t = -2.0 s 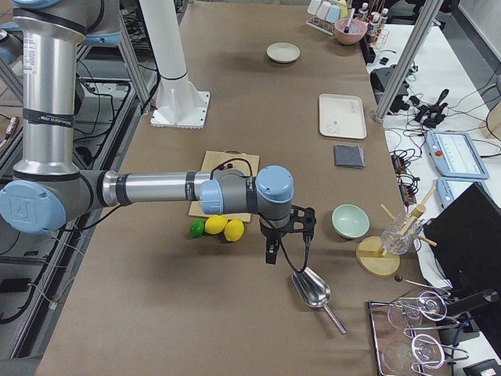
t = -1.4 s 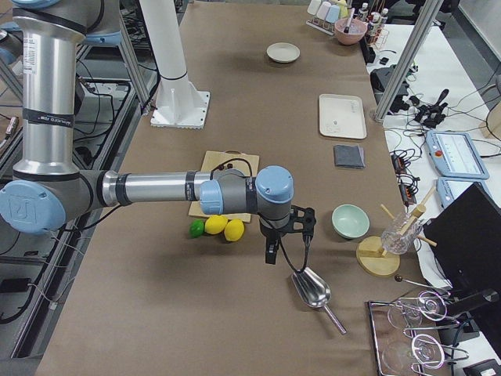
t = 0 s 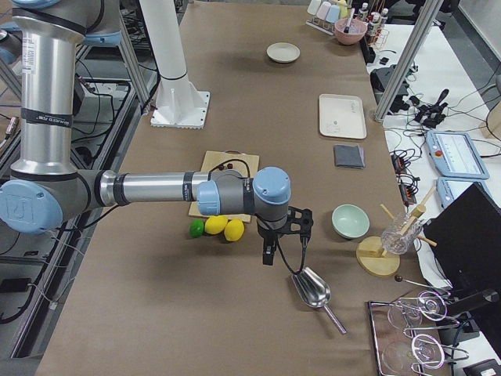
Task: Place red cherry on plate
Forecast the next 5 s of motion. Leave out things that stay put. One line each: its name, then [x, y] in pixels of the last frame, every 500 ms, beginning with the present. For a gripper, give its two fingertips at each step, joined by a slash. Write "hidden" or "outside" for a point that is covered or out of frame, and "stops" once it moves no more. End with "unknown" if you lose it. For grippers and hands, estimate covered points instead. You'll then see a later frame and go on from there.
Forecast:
robot's left gripper: outside outside outside [291, 3]/[288, 9] [287, 29]/[285, 33] [282, 40]/[279, 45] [283, 42]/[280, 46] [282, 48]/[280, 50] [280, 49]/[279, 50] [280, 45]/[280, 46] [289, 44]/[289, 45]

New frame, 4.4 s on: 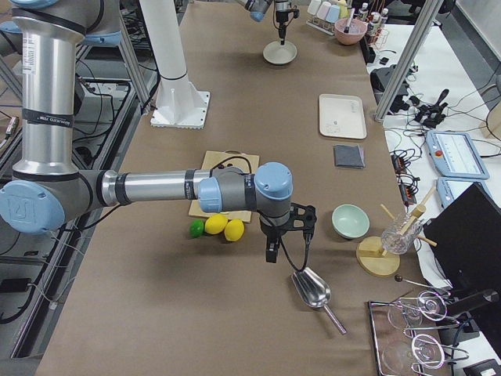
round cream plate: [279, 52] [290, 55] [300, 63] [291, 79] [282, 94] [275, 104] [272, 106] stops
robot's left gripper: [280, 46]/[280, 46] [287, 44]/[287, 44] [296, 58]/[296, 58] [286, 83]/[286, 83] [275, 92]/[275, 92] [269, 97]/[269, 97] [268, 97]/[268, 98] [274, 90]/[275, 93] [282, 84]/[280, 89] [286, 81]/[284, 87] [287, 80]/[285, 85]
robot's right gripper: [277, 231]/[273, 258] [277, 231]/[273, 258] [277, 230]/[273, 257] [281, 210]/[280, 236] [281, 165]/[280, 186] [266, 140]/[265, 159] [260, 133]/[258, 151] [250, 140]/[247, 157] [241, 150]/[239, 167] [237, 156]/[236, 171] [234, 160]/[233, 172]

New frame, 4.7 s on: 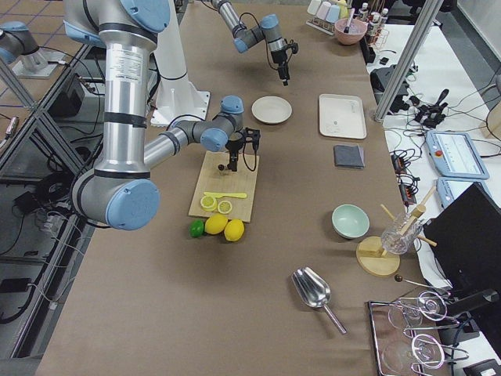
pair of dark red cherries: [225, 167] [225, 167] [227, 163] [230, 158] [247, 135] [264, 113] [268, 111] [272, 109] stops
robot's left gripper: [287, 81]/[285, 86] [289, 79]/[287, 84] [291, 74]/[289, 80] [293, 61]/[290, 67] [297, 42]/[294, 50] [299, 21]/[295, 29] [295, 7]/[291, 16] [293, 6]/[289, 14] [291, 6]/[288, 13] [288, 1]/[285, 7] outside/[285, 1]
robot's right gripper: [236, 158]/[235, 172] [232, 161]/[231, 173] [229, 165]/[229, 171] [233, 158]/[232, 161] [249, 130]/[249, 133] [269, 110]/[269, 113] [278, 106]/[278, 109] [275, 104]/[275, 109] [273, 93]/[272, 106] [279, 115]/[279, 129] [283, 162]/[286, 181]

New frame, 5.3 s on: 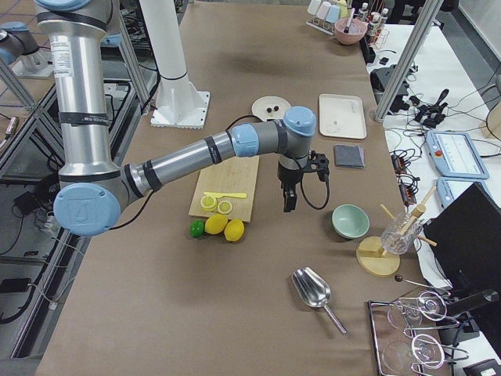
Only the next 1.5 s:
robot's right gripper: [284, 189]/[287, 211] [279, 227]/[281, 253] [281, 244]/[282, 272] [282, 245]/[283, 273]

